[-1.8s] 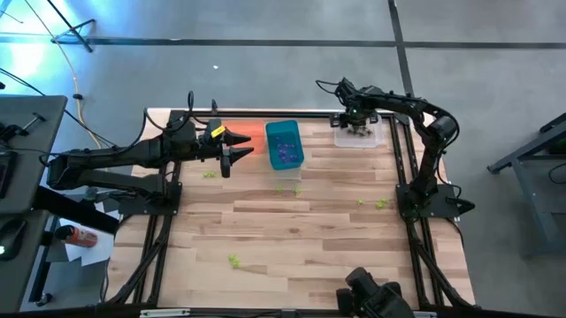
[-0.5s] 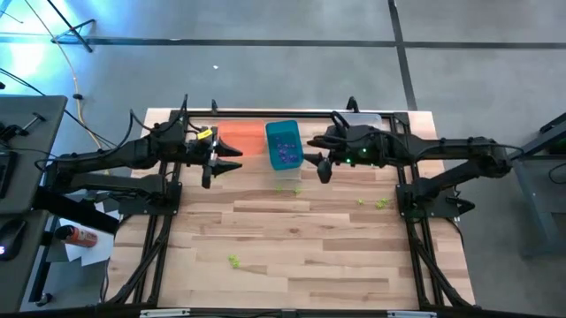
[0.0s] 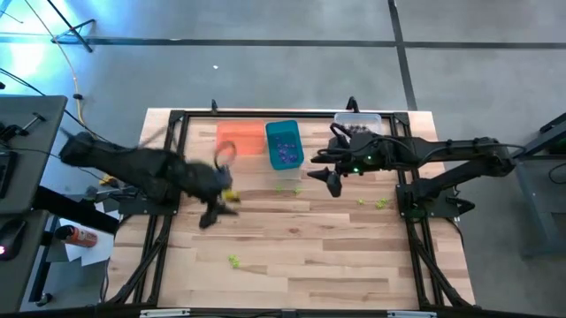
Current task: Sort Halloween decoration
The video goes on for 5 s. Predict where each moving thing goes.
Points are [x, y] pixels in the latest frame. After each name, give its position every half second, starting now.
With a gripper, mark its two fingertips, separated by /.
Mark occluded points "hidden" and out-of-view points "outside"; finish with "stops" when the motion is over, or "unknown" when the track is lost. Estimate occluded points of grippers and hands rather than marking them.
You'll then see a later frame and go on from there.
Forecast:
green toy spider: [233, 259] hidden hidden hidden hidden hidden hidden hidden [238, 159] [238, 135] hidden
robot's left gripper: [240, 202]/[238, 213] [228, 262]/[224, 274] [230, 251]/[227, 262] [232, 249]/[230, 260] [232, 248]/[229, 259] [230, 252]/[228, 258] [229, 256]/[228, 259] [238, 232]/[238, 233] [241, 158]/[241, 158] [242, 139]/[242, 139] [242, 128]/[242, 128]
robot's right gripper: [308, 174]/[311, 162] [318, 182]/[321, 169] [317, 182]/[321, 170] [315, 191]/[318, 179] [315, 194]/[318, 181] [316, 194]/[319, 181] [316, 194]/[319, 182] [317, 191]/[320, 178] [298, 175]/[302, 161] [307, 141]/[317, 131] [305, 131]/[315, 125]

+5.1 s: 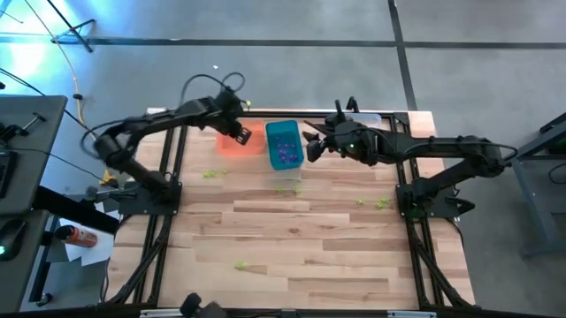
green toy spider: [361, 202] [361, 202] [361, 202] [361, 202] [361, 202] [361, 202] hidden hidden hidden hidden [313, 158]
robot's left gripper: [240, 132]/[240, 132] [238, 141]/[239, 141] [236, 134]/[239, 136] [236, 129]/[243, 134] [240, 151]/[243, 161] [240, 192]/[237, 203] [233, 162]/[238, 173] [243, 146]/[247, 157] [242, 141]/[246, 152] [242, 141]/[246, 152] [251, 137]/[254, 148]
robot's right gripper: [303, 134]/[313, 127] [295, 147]/[304, 140] [296, 142]/[305, 134] [296, 141]/[305, 133] [296, 141]/[305, 132] [298, 151]/[305, 139] [343, 190]/[350, 180] [359, 202]/[371, 198] [358, 202]/[366, 199] [359, 199]/[361, 198] [328, 178]/[329, 178]

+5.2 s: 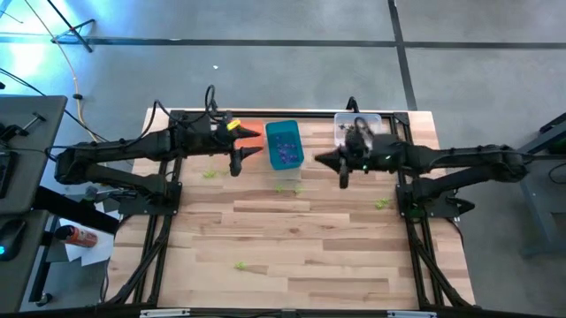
green toy spider: [313, 158] [298, 141] [286, 138] [280, 137] [281, 135] [275, 131] [245, 125] [241, 114] hidden hidden hidden
robot's left gripper: [260, 136]/[262, 147] [286, 135]/[283, 147] [287, 134]/[284, 146] [287, 135]/[285, 146] [285, 136]/[285, 137] [283, 135]/[283, 136] [245, 125]/[245, 125] [238, 112]/[238, 112] [238, 132]/[238, 132] [235, 137]/[235, 137] [233, 140]/[233, 140]
robot's right gripper: [315, 158]/[315, 158] [298, 141]/[298, 141] [290, 136]/[290, 136] [283, 138]/[283, 138] [284, 136]/[284, 136] [287, 128]/[288, 124] [305, 119]/[311, 109] [309, 108]/[316, 99] [311, 116]/[318, 107] [306, 121]/[314, 113] [303, 120]/[311, 113]

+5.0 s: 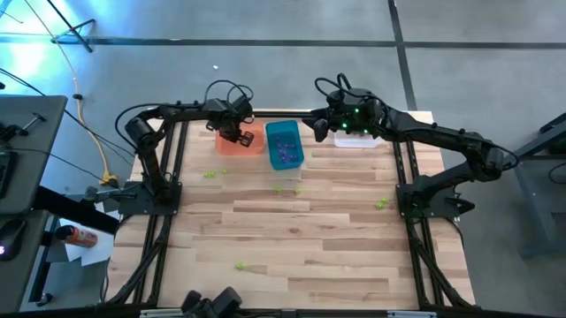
robot's left gripper: [233, 140]/[233, 140] [235, 142]/[235, 142] [230, 139]/[236, 142] [229, 122]/[237, 127] [250, 109]/[250, 121] [255, 117]/[254, 130] [254, 112]/[255, 125] [254, 112]/[255, 124] [249, 110]/[250, 123] stops
robot's right gripper: [303, 120]/[311, 113] [303, 120]/[310, 113] [303, 120]/[310, 113] [301, 120]/[308, 113] [295, 117]/[296, 107] [292, 131]/[292, 117] [306, 176]/[308, 164] [300, 191]/[301, 178] [299, 197]/[299, 186] stops

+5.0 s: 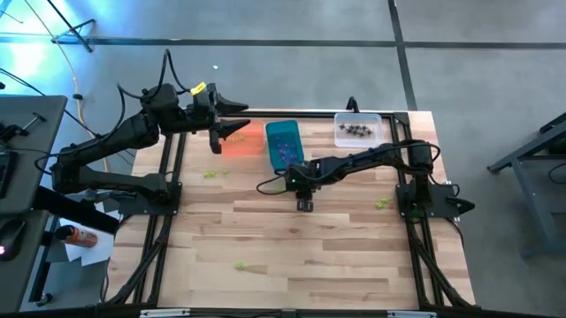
green toy spider: hidden hidden [279, 140] [277, 133] [275, 135] [277, 129] [277, 129] [277, 130] [252, 114] hidden hidden
robot's left gripper: [248, 108]/[250, 120] [248, 107]/[250, 120] [248, 108]/[250, 121] [254, 112]/[256, 124] [274, 120]/[274, 133] [276, 125]/[276, 139] [278, 127]/[278, 135] [276, 130]/[276, 130] [249, 114]/[249, 114] [235, 131]/[235, 131] [246, 136]/[246, 136]
robot's right gripper: [298, 193]/[298, 188] [302, 167]/[302, 167] [286, 141]/[286, 141] [280, 134]/[280, 134] [280, 135]/[280, 135] [280, 132]/[280, 132] [280, 132]/[280, 132] [280, 130]/[281, 128] [296, 113]/[305, 100] [299, 112]/[308, 100] [302, 109]/[311, 99]

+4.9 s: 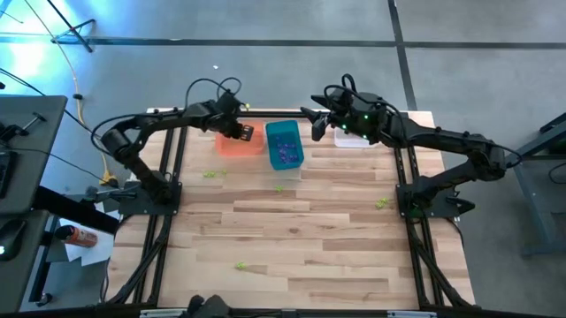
robot's left gripper: [242, 135]/[242, 135] [247, 143]/[247, 143] [247, 139]/[251, 140] [243, 115]/[250, 119] [238, 108]/[238, 121] stops
robot's right gripper: [301, 108]/[311, 98] [302, 110]/[311, 100] [302, 110]/[312, 100] [302, 111]/[311, 100] [296, 123]/[301, 109] [336, 178]/[344, 169] [376, 212]/[389, 206] [373, 206]/[383, 203] [374, 208]/[383, 205] [371, 205]/[373, 204] [370, 213]/[380, 208]

